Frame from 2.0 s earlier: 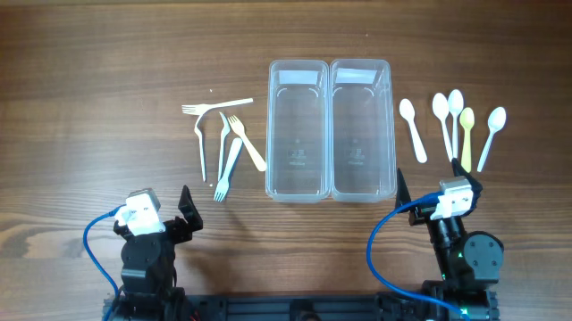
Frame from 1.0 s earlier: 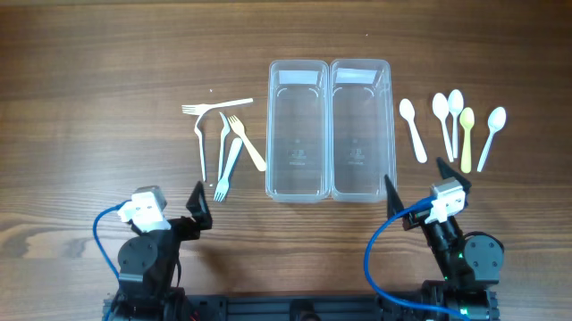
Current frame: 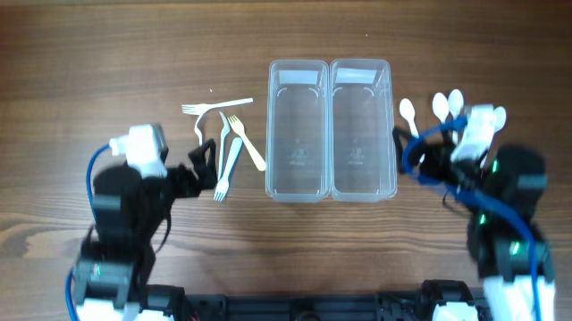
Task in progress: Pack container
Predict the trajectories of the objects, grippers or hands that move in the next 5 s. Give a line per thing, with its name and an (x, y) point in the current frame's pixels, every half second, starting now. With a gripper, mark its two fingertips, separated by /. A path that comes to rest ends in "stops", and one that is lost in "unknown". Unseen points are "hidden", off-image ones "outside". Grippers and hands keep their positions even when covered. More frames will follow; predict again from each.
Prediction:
white spoon with wide handle: (412, 129) (412, 129) (412, 129) (412, 130) (413, 132) (413, 133) (393, 111) (369, 108) (355, 125) stops
robot's left gripper: (167, 148)/(212, 144) (155, 134)/(201, 127) (140, 138)/(187, 127) stops
robot's right gripper: (396, 124)/(440, 121) (412, 87)/(460, 86) (411, 113)/(449, 114) (407, 136)/(430, 135) (409, 137)/(418, 136) (412, 138)/(415, 138) (429, 68)/(433, 69) (360, 117)/(364, 117) (350, 130)/(362, 130) (430, 84)/(452, 89) (490, 129)/(504, 140)

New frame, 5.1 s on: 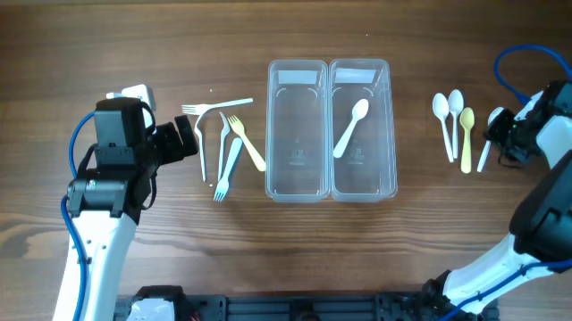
white plastic spoon: (492, 136) (491, 137) (497, 144) (453, 61) (355, 121) (357, 125) (357, 125) (357, 125) (357, 125) (360, 126) (363, 128)
yellow plastic spoon: (467, 138) (467, 138) (467, 138) (465, 138) (465, 138) (465, 138) (463, 138) (460, 138) (464, 128) (433, 125) (380, 133)
robot's right gripper: (486, 132)/(500, 143) (487, 142)/(491, 145) (489, 151)/(490, 151) (446, 73)/(447, 73) (353, 121)/(367, 122) (492, 90)/(509, 99) (471, 129)/(485, 137) (454, 135)/(462, 138) (457, 139)/(460, 140) (440, 83)/(443, 84) (349, 121)/(359, 122)

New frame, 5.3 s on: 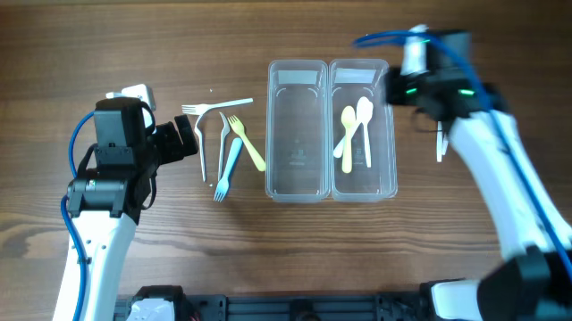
white plastic spoon: (450, 119) (450, 119) (450, 119) (438, 107) (425, 94) (412, 81) (358, 118) (336, 133) stops
white plastic spoon: (440, 124) (440, 124) (440, 124) (439, 124) (437, 124) (436, 124) (436, 124) (436, 124) (436, 124) (442, 129) (455, 96)
robot's right gripper: (393, 76)/(405, 77) (465, 113)/(475, 117) (448, 117)/(459, 122) (444, 122)/(453, 125) (449, 126)/(449, 126) (407, 87)/(408, 87) (346, 119)/(364, 118) (454, 99)/(471, 105) (431, 121)/(443, 124) (442, 133)/(443, 133) (448, 112)/(449, 113)

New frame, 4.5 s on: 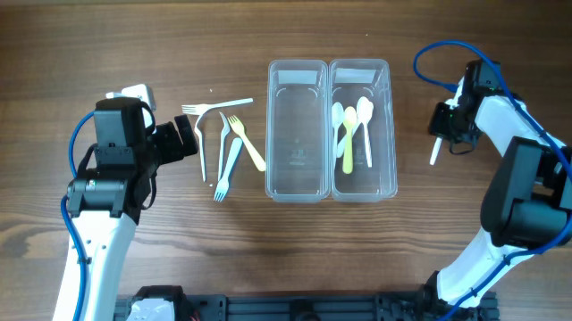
white plastic spoon: (442, 129) (455, 96) (387, 109) (366, 126) stops
white plastic fork: (201, 144) (201, 144) (201, 144) (201, 144) (201, 144) (201, 144) (201, 144) (202, 144) (201, 143) (254, 122) (294, 129)
robot's left gripper: (140, 138)/(187, 127) (140, 138)/(187, 127) (140, 138)/(187, 127) (140, 138)/(187, 127) (161, 130)/(205, 122) (167, 140)/(205, 126) (184, 137)/(212, 138) (194, 138)/(209, 139) (203, 139)/(203, 139) (243, 85)/(243, 85) (291, 116)/(306, 119)
robot's right gripper: (442, 133)/(443, 133) (448, 112)/(449, 113) (373, 111)/(374, 111) (382, 73)/(403, 73) (455, 85)/(493, 106) (450, 88)/(488, 109) (450, 89)/(487, 111) (448, 95)/(485, 117) stops

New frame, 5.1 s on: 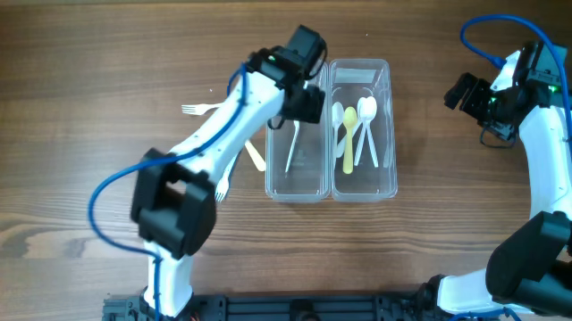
white plastic fork: hidden (223, 144) (222, 144) (230, 131) (270, 100) (286, 135) (279, 147) stops
robot's left gripper: (281, 105)/(314, 111) (204, 121)/(227, 121) (210, 145)/(227, 146) (221, 158)/(222, 158) (281, 89)/(281, 90) (281, 111)/(311, 117) (199, 91)/(231, 86) (216, 132)/(231, 133) (224, 143)/(242, 147) (216, 147)/(240, 152) (221, 155)/(239, 159)

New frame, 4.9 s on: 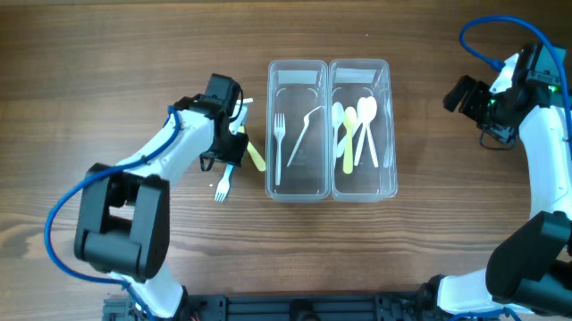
white plastic fork: (303, 134) (303, 134) (303, 134) (303, 134) (306, 134) (313, 136) stops
blue plastic fork: (228, 170) (228, 170) (232, 142) (260, 132) (299, 145) (297, 154) stops
robot's left gripper: (220, 153)/(240, 158) (220, 166)/(236, 170) (225, 174)/(227, 174) (269, 109)/(271, 109) (289, 128)/(310, 128) (229, 117)/(251, 106) (233, 144)/(251, 130) (238, 137)/(245, 132) (241, 134)/(241, 134) (239, 145)/(248, 141) (245, 145)/(246, 144)

